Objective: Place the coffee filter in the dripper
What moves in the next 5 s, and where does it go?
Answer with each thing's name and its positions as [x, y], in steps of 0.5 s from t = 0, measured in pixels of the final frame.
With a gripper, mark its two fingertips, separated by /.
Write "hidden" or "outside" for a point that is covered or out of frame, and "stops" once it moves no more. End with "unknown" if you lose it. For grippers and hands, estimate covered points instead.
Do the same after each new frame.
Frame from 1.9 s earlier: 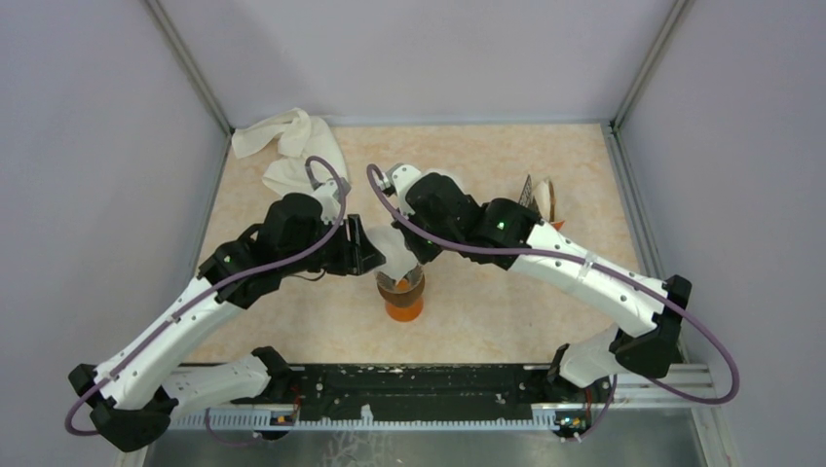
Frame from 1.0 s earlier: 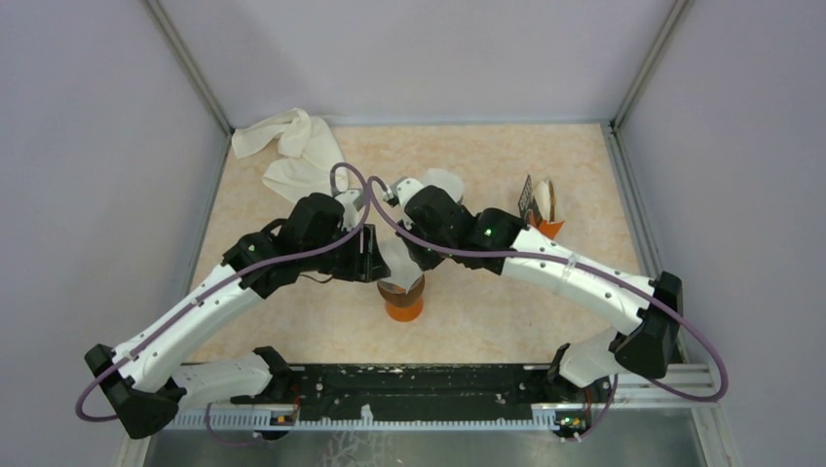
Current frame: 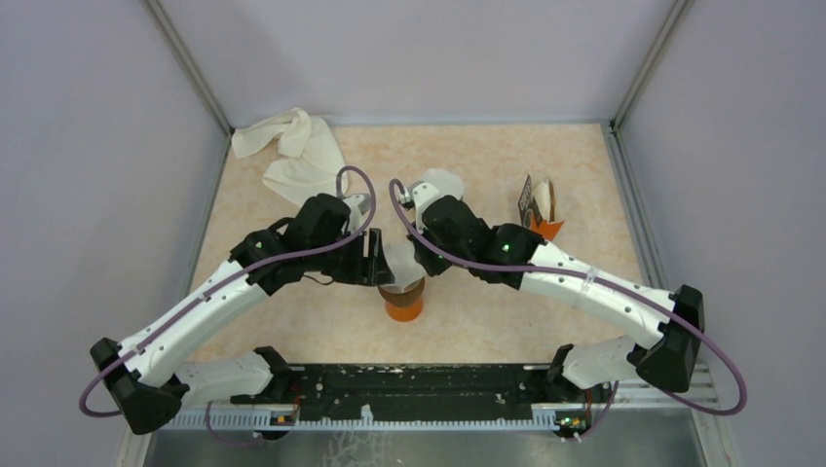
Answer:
robot's right gripper: [415, 257]/[417, 256] [414, 260]/[424, 252] [416, 263]/[427, 255] [414, 263]/[425, 255] [413, 262]/[425, 254] [412, 259]/[425, 250] [410, 257]/[423, 248] [410, 263]/[424, 253] [407, 266]/[425, 252] [402, 277]/[424, 257] [406, 286]/[426, 264]

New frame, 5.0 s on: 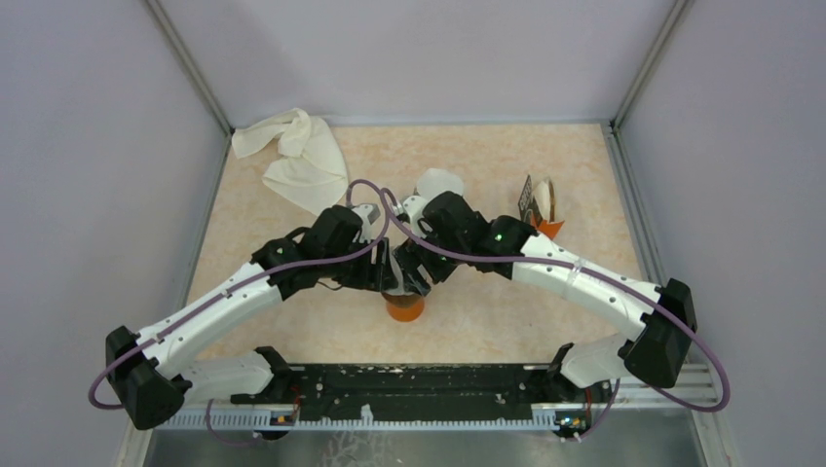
robot's left gripper: [373, 280]/[397, 284] [373, 280]/[397, 283] [370, 278]/[396, 282] [366, 270]/[395, 274] [365, 265]/[394, 269] [371, 276]/[398, 282] [374, 279]/[401, 285] [373, 278]/[400, 284] [371, 277]/[400, 283] [369, 271]/[399, 276] [364, 263]/[394, 267]
robot's right gripper: [406, 286]/[426, 264] [404, 282]/[426, 261] [409, 271]/[434, 251] [407, 263]/[433, 244] [411, 256]/[438, 237] [411, 270]/[435, 251] [411, 277]/[434, 258] [411, 278]/[435, 258] [410, 274]/[435, 254] [411, 266]/[437, 247] [413, 255]/[440, 236]

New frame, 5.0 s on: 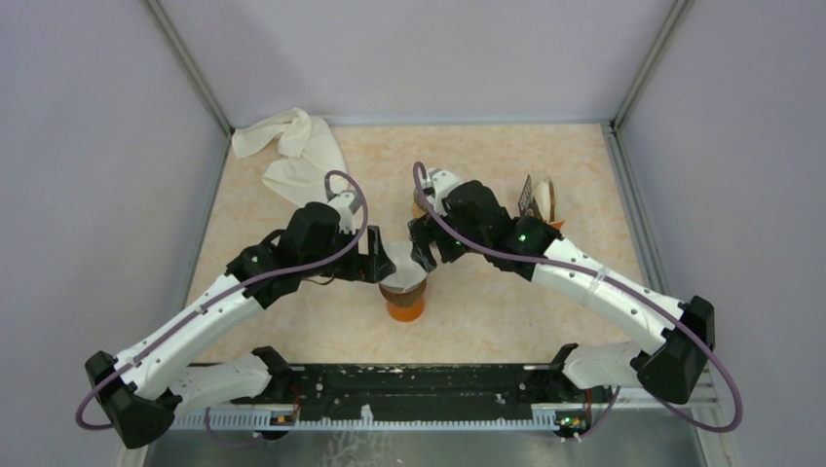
robot's left gripper: [364, 263]/[394, 267] [369, 271]/[389, 274] [380, 272]/[384, 273] [379, 273]/[383, 273] [374, 273]/[384, 275] stops
robot's right gripper: [413, 254]/[440, 236] [416, 255]/[430, 244] [420, 253]/[421, 253] [419, 259]/[420, 258] [417, 261]/[423, 256] [406, 252]/[421, 239] [401, 255]/[417, 240] [396, 251]/[408, 238] [400, 255]/[407, 247] [402, 258]/[410, 248] [407, 248]/[421, 235]

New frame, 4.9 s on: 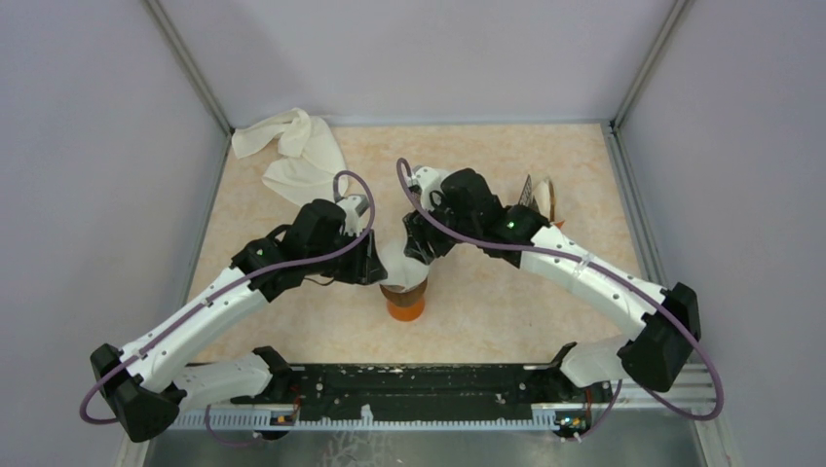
robot's left gripper: [372, 272]/[387, 275] [370, 271]/[388, 274] [371, 273]/[388, 276] [372, 273]/[388, 275] [370, 272]/[387, 275] [369, 272]/[388, 275] [366, 265]/[393, 270] [375, 270]/[403, 273] [375, 283]/[404, 284] [375, 286]/[403, 289] [370, 279]/[399, 283]
robot's right gripper: [406, 251]/[419, 237] [414, 254]/[429, 241] [416, 263]/[430, 251] [414, 265]/[429, 254] [416, 261]/[433, 248] [413, 261]/[432, 248] [412, 260]/[433, 245] [417, 259]/[439, 242] [414, 255]/[436, 238] stops

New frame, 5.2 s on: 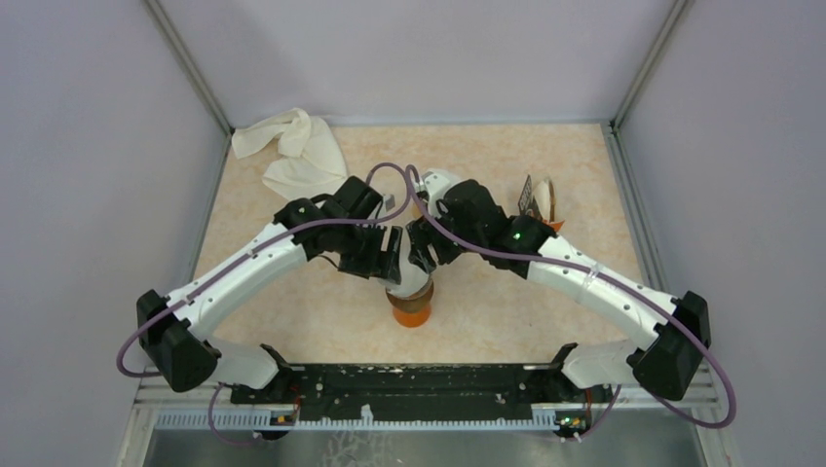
robot's right gripper: [410, 258]/[431, 241] [420, 267]/[439, 252] [423, 273]/[442, 258] [421, 275]/[443, 257] [414, 277]/[438, 259] [412, 288]/[434, 268] [411, 290]/[433, 269] [407, 288]/[428, 267] [408, 293]/[427, 272] [413, 278]/[436, 255] [415, 269]/[440, 247]

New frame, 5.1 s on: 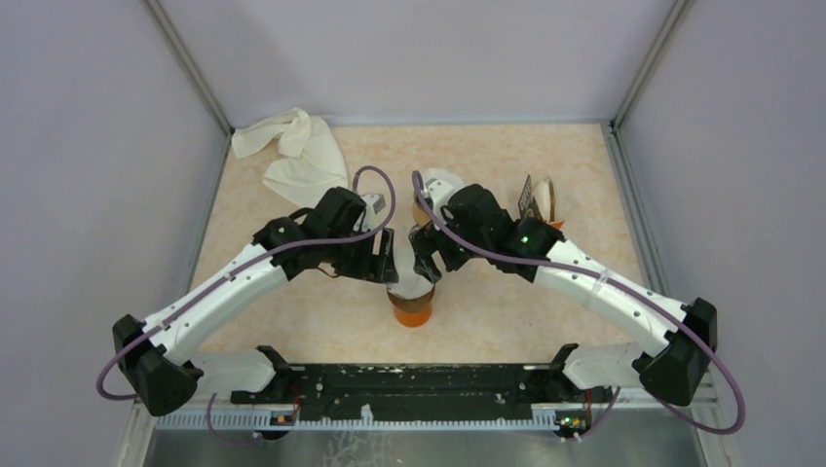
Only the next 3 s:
robot's left gripper: [371, 274]/[398, 279] [371, 268]/[400, 274] [351, 224]/[383, 225] [303, 193]/[335, 186] [261, 187]/[299, 183] [249, 194]/[288, 187] [246, 195]/[285, 189]
robot's right gripper: [415, 269]/[440, 246] [417, 265]/[443, 243] [453, 217]/[488, 202] [525, 193]/[572, 194] [570, 197]/[620, 209] stops

